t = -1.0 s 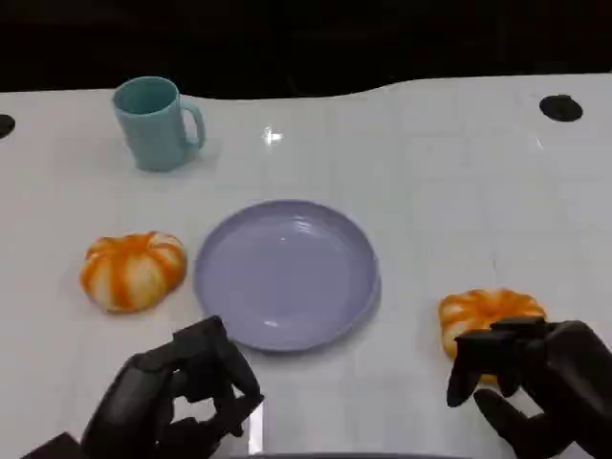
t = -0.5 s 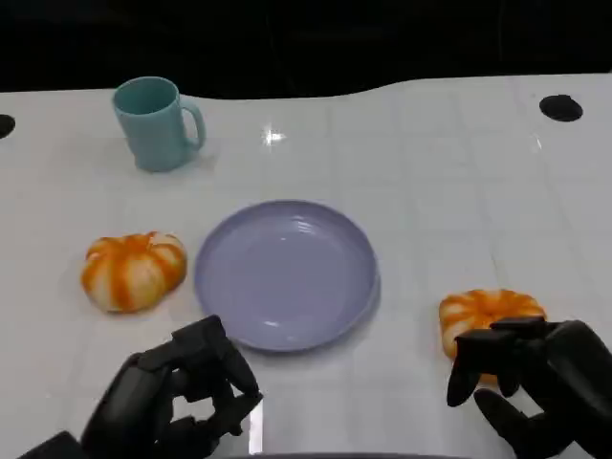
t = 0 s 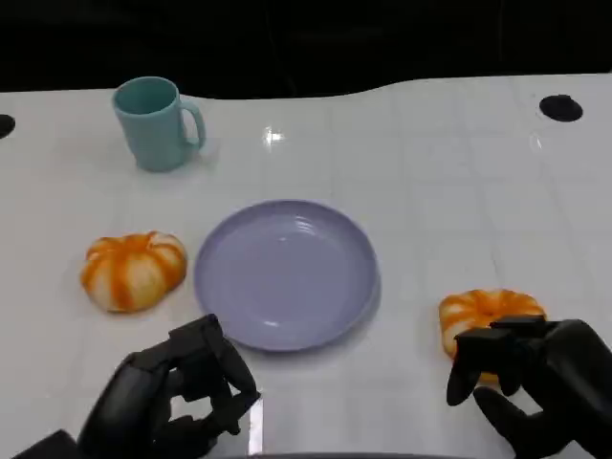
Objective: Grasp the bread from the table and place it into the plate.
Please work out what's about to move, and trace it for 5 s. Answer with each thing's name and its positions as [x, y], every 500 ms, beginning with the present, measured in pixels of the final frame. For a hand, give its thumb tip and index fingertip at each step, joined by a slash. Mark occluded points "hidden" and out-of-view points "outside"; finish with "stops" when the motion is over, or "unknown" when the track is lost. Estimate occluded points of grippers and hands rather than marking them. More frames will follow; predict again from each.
orange striped bread bun: [492, 336] [492, 336] [492, 336] [492, 336] [491, 334] [485, 324] [476, 298] [415, 256] [349, 238] [311, 255] [301, 272]
left robot hand: [259, 393]/[254, 392] [259, 392]/[254, 391] [260, 392]/[255, 390] [262, 389]/[256, 387] [261, 392]/[256, 390] [261, 392]/[256, 391] [262, 393]/[257, 392] [264, 395]/[258, 394] [269, 400]/[264, 398] [275, 404]/[269, 401] [277, 404]/[270, 401]
right robot hand: [475, 389]/[452, 404] [475, 375]/[433, 348] [492, 385]/[443, 286] [492, 399]/[440, 287] [486, 393]/[441, 306] [466, 365]/[435, 316] [455, 346]/[433, 308] [394, 300]/[377, 264] [329, 280]/[311, 246] [296, 288]/[267, 240] [303, 303]/[264, 234]

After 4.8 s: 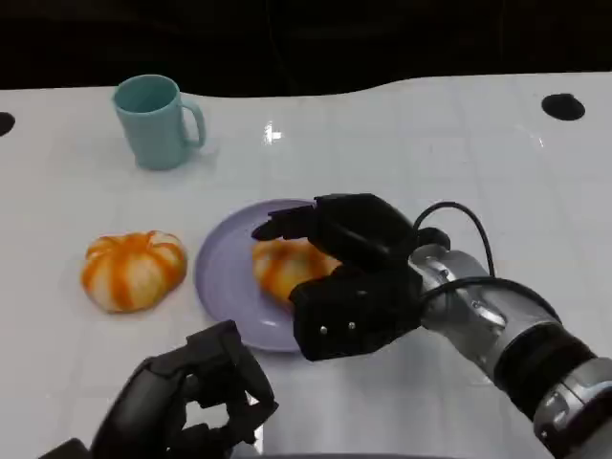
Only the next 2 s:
right robot hand: [291, 297]/[252, 235] [320, 312]/[282, 232] [350, 327]/[311, 229] [412, 327]/[385, 313] [458, 353]/[436, 365]

